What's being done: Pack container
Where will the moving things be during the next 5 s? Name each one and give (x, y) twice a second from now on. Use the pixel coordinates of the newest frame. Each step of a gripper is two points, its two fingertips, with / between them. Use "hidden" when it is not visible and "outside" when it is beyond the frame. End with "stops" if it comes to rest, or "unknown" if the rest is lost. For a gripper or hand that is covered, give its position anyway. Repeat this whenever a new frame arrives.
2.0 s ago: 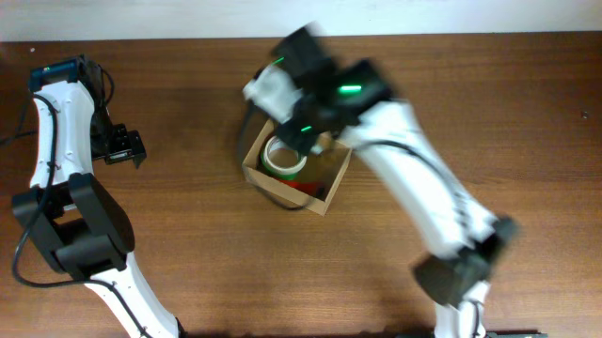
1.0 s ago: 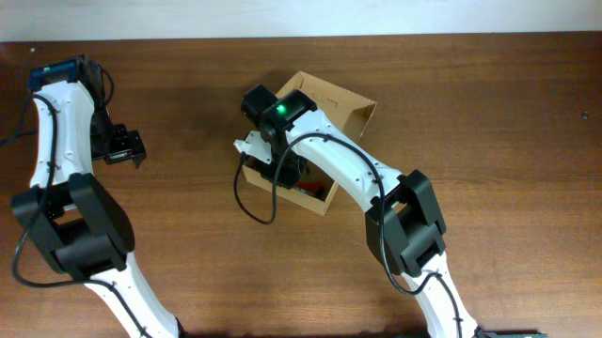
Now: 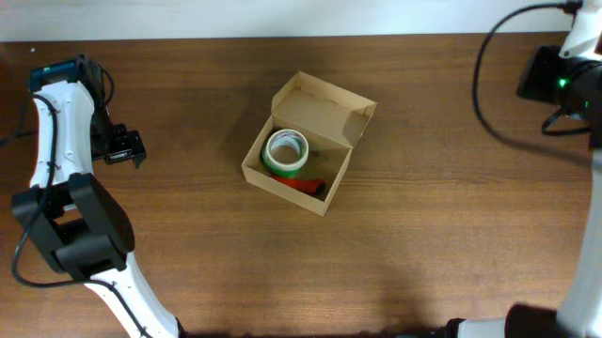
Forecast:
cardboard box with hinged lid: (309, 143) (309, 143) (295, 136) (293, 134) (292, 133) (289, 127) (288, 126) (289, 132) (290, 139) (291, 148) (293, 155)
red utility knife: (300, 185) (300, 185) (302, 177) (302, 175) stops
robot's left gripper: (88, 182)/(137, 168) (116, 146)/(153, 128) (168, 131)/(168, 131) (227, 105)/(227, 105) (246, 118)/(246, 118) (251, 102)/(251, 102) (252, 69)/(252, 69) (245, 32)/(245, 32) (273, 71)/(273, 71) (270, 96)/(270, 96) (267, 133)/(267, 133)
robot's right gripper: (526, 69)/(536, 72) (413, 126)/(413, 126) (344, 108)/(344, 108) (363, 105)/(363, 105) (357, 113)/(357, 113) (334, 110)/(334, 110) (330, 71)/(330, 71) (319, 77)/(319, 77) (312, 73)/(312, 73) (306, 73)/(306, 73) (305, 73)/(305, 73)

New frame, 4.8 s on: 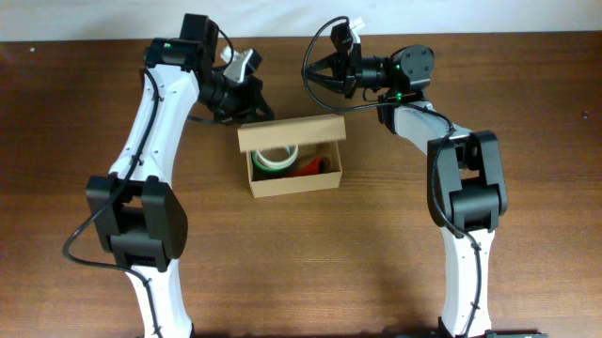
robot's left gripper: (272, 117)/(272, 117) (275, 146)/(275, 146) (271, 146)/(271, 146) (266, 130)/(266, 130) (258, 129)/(258, 129) (250, 148)/(250, 148) (251, 163)/(251, 163) (247, 133)/(247, 133) (124, 44)/(171, 42) (102, 62)/(168, 58) (102, 62)/(168, 58)
robot's right gripper: (304, 74)/(304, 74) (315, 59)/(315, 59) (303, 32)/(303, 32) outside (331, 54)/(331, 54) (330, 126)/(330, 126) (333, 160)/(333, 160) (346, 111)/(346, 111) (418, 40)/(468, 33) (412, 47)/(474, 37) (411, 47)/(473, 37)

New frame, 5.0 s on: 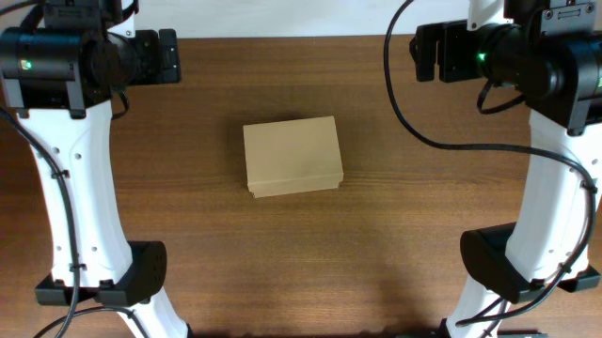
robot's left gripper: (102, 62)/(168, 58) (102, 62)/(168, 58) (102, 62)/(168, 58) (102, 62)/(168, 59) (102, 62)/(169, 59) (102, 62)/(169, 59) (110, 116)/(182, 118) outside/(52, 141) (73, 219)/(129, 191) (88, 225)/(139, 197) (103, 232)/(153, 207)
robot's right gripper: (411, 47)/(473, 37) (461, 33)/(540, 22) (468, 159)/(540, 152) (439, 216)/(493, 216) (431, 225)/(481, 225) (423, 235)/(470, 236) stops

